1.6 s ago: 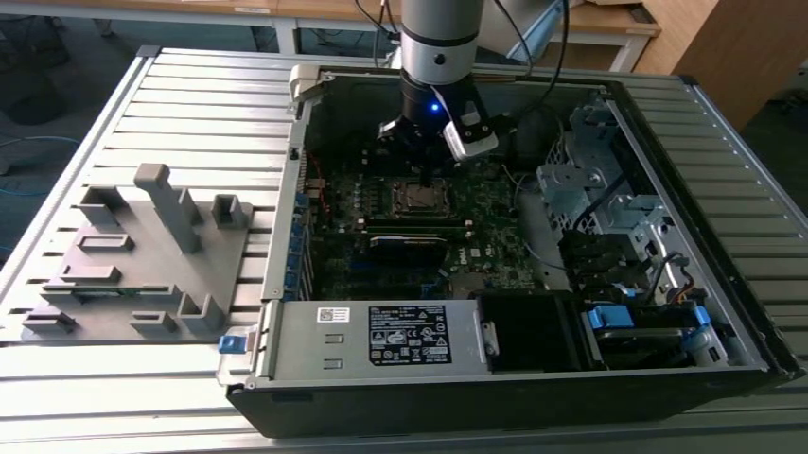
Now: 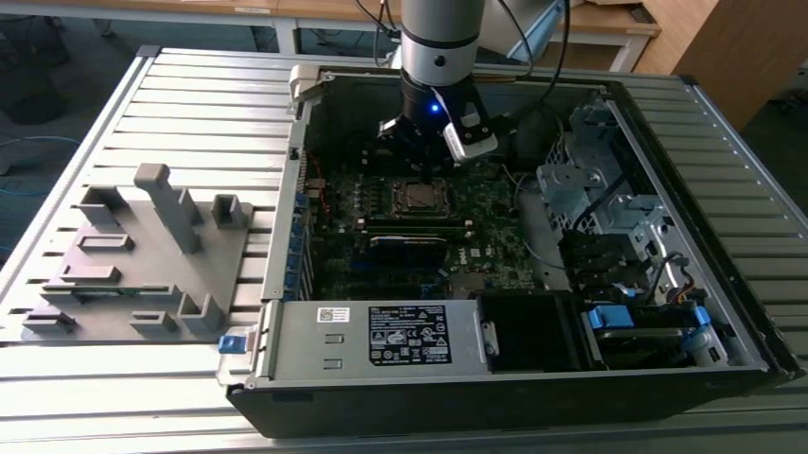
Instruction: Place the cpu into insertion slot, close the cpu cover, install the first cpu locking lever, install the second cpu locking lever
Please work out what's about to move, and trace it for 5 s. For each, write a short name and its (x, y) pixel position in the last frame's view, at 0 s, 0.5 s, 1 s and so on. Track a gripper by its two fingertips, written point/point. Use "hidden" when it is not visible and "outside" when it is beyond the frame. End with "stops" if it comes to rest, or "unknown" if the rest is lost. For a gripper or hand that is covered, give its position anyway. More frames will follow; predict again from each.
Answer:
gripper: (428, 181)/(427, 181) (428, 182)/(427, 182) (429, 185)/(428, 185) (429, 189)/(428, 189) (429, 189)/(428, 189) (429, 189)/(428, 189) (430, 190)/(429, 190) (432, 194)/(431, 194) (432, 198)/(431, 198) (429, 200)/(428, 200) (426, 202)/(425, 202)

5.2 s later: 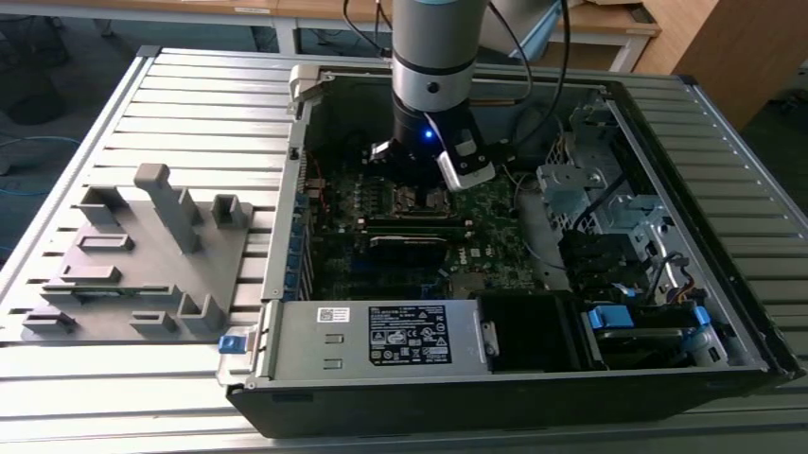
gripper: (424, 203)/(423, 203) (420, 204)/(419, 204) (419, 204)/(418, 204) (417, 203)/(416, 203) (416, 203)/(415, 203) (414, 205)/(413, 205) (414, 206)/(413, 206) (414, 206)/(413, 206) (414, 206)/(413, 206) stops

